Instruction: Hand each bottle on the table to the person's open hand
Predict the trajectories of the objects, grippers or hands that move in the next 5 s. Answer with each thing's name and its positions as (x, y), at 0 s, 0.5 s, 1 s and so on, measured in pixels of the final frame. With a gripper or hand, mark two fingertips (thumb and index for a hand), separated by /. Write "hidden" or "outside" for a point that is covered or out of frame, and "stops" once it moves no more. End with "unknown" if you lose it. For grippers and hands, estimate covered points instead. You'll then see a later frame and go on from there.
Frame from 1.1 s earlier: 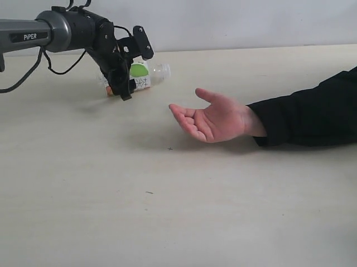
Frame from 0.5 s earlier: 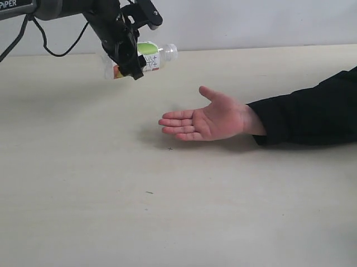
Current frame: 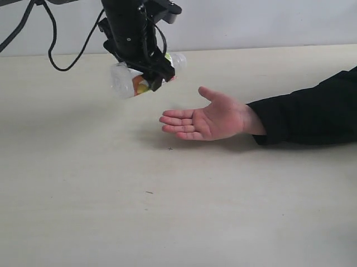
clear plastic bottle with printed label: (146, 75) (184, 84) (221, 93) (218, 102) (216, 106) (215, 107) (214, 109) hidden hidden hidden hidden
person's hand: (200, 89)/(164, 113) (202, 88)/(165, 110) (203, 87)/(166, 107) (204, 87)/(168, 102) (208, 87)/(171, 98) (216, 88)/(177, 96) (221, 91)/(185, 95) outside outside outside outside
robot's left gripper: (138, 71)/(164, 92) (169, 90)/(210, 98) (205, 95)/(249, 84) (203, 112)/(243, 104) (202, 110)/(246, 105) (184, 84)/(237, 83) (211, 143)/(211, 144) (212, 197)/(213, 198) (115, 244)/(115, 245) (0, 90)/(0, 90) outside

